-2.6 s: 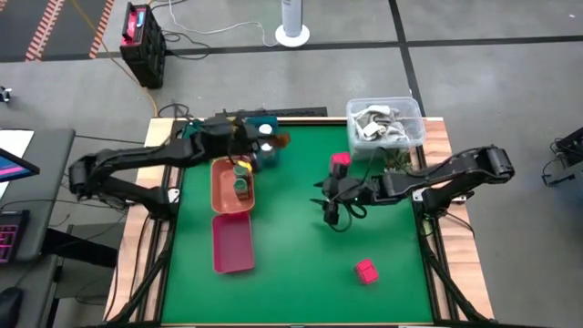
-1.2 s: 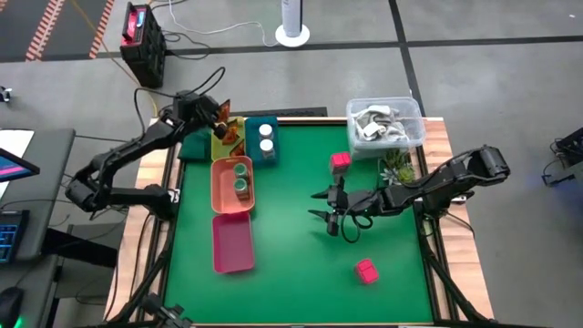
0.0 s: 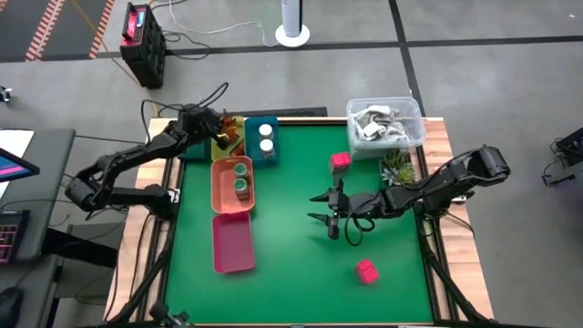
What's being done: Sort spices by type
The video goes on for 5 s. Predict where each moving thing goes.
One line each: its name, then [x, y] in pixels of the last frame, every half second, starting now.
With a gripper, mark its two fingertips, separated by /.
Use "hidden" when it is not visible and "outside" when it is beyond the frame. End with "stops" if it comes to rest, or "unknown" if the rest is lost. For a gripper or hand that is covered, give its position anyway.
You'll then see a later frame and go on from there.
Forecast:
robot's left gripper: [224, 122]/[224, 122] [227, 126]/[227, 126] [229, 125]/[229, 126] [225, 122]/[230, 128] [229, 124]/[231, 126] [223, 120]/[223, 120] [222, 122]/[222, 123] [220, 120]/[224, 125] [221, 110]/[226, 115] [242, 113]/[245, 120] [255, 128]/[259, 136]
robot's right gripper: [308, 214]/[310, 199] [308, 214]/[310, 199] [308, 215]/[310, 200] [308, 215]/[310, 200] [308, 215]/[310, 200] [308, 215]/[310, 200] [308, 215]/[310, 200] [308, 215]/[310, 200] [308, 215]/[310, 200] [318, 204]/[320, 189] [334, 192]/[338, 178]

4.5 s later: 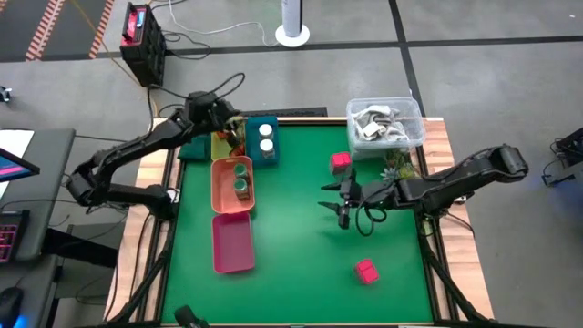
pink-lidded spice container: [340, 164] hidden hidden hidden hidden [336, 169] [321, 181] [304, 187] [292, 187] [284, 187] [279, 187]
robot's left gripper: [242, 113]/[245, 120] [255, 128]/[259, 136] [260, 137]/[264, 149] [248, 146]/[251, 158] [243, 150]/[247, 162] [241, 149]/[245, 161] [237, 152]/[241, 165] [260, 173]/[262, 186] [276, 177]/[278, 193] stops
robot's right gripper: [318, 204]/[320, 189] [334, 192]/[338, 178] [335, 184]/[336, 170] [336, 175]/[335, 153] [343, 172]/[341, 153] [341, 175]/[337, 164] [326, 187]/[322, 174] [309, 193]/[305, 180] [296, 191]/[294, 177] [287, 192]/[287, 177] [284, 194]/[282, 179]

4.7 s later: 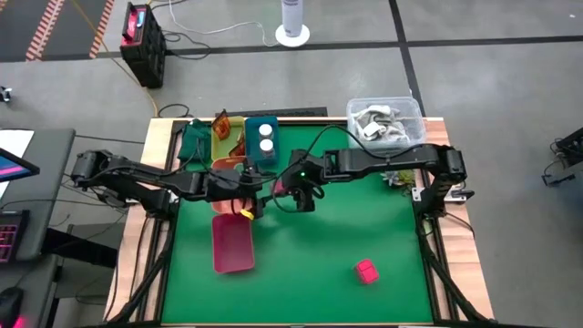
pink-lidded spice container: [281, 187] [279, 187] [275, 190] [263, 206] [257, 214] stops
robot's left gripper: [277, 174]/[281, 193] [277, 180]/[279, 194] [276, 181]/[278, 193] [257, 201]/[257, 214] [253, 208]/[254, 221] [252, 213]/[252, 226] [252, 213]/[252, 227] [253, 212]/[252, 227] [252, 205]/[252, 223] [258, 207]/[259, 225] [259, 208]/[259, 222]
robot's right gripper: [286, 194]/[285, 180] [282, 194]/[281, 179] [285, 192]/[283, 173] [307, 182]/[309, 161] [282, 227]/[280, 206] [265, 230]/[264, 209] [261, 226]/[260, 207] [261, 223]/[261, 207] stops

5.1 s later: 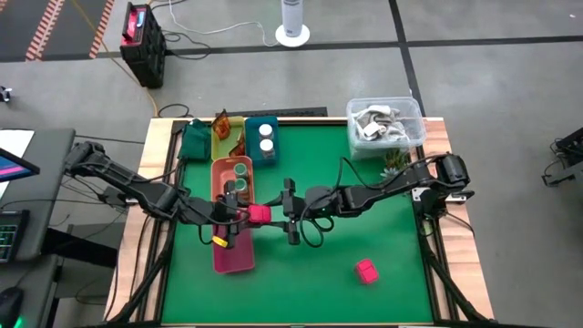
pink-lidded spice container: [259, 215] [255, 223] [245, 232] [230, 231] [228, 225] [229, 234] [231, 251] [240, 257] [232, 251] stops
robot's left gripper: [259, 208]/[259, 222] [257, 212]/[257, 225] [247, 229]/[246, 242] [230, 223]/[232, 236] [228, 220]/[230, 232] [230, 225]/[231, 238] [234, 250]/[229, 263] [244, 251]/[237, 264] [237, 246]/[230, 258] [233, 242]/[226, 255] [238, 242]/[232, 254]
robot's right gripper: [263, 222]/[263, 207] [265, 224]/[265, 203] [278, 212]/[280, 189] [282, 211]/[287, 189] [284, 218]/[292, 196] [286, 222]/[293, 200] stops

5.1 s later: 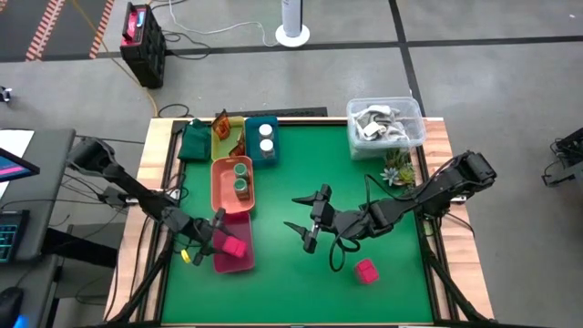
pink-lidded spice container: [234, 247] [236, 248] [236, 249] [235, 252] [233, 251] [231, 251] [231, 253] [231, 254] [230, 257] [229, 260] [228, 261]
robot's left gripper: [238, 242]/[232, 254] [239, 243]/[233, 254] [241, 242]/[234, 256] [239, 246]/[232, 260] [238, 244]/[230, 260] [239, 244]/[229, 262] [237, 244]/[227, 261] [232, 245]/[222, 261] [228, 251]/[216, 267] [224, 256]/[212, 271] [225, 254]/[211, 269]

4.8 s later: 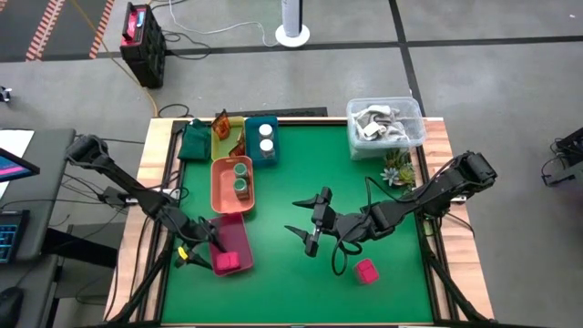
robot's left gripper: [225, 255]/[213, 270] [229, 239]/[219, 256] [235, 222]/[229, 241] [246, 220]/[240, 237] [251, 219]/[243, 231] [252, 214]/[243, 222] [255, 213]/[246, 221] [256, 206]/[251, 217] [247, 215]/[246, 235] [244, 227]/[241, 248] [245, 228]/[242, 249]
robot's right gripper: [286, 226]/[293, 204] [286, 227]/[293, 204] [286, 228]/[293, 205] [290, 232]/[297, 210] [292, 235]/[299, 212] [292, 237]/[299, 214] [292, 237]/[299, 214] [295, 234]/[303, 211] [320, 249]/[331, 230] [359, 275]/[375, 260] [365, 277]/[381, 262]

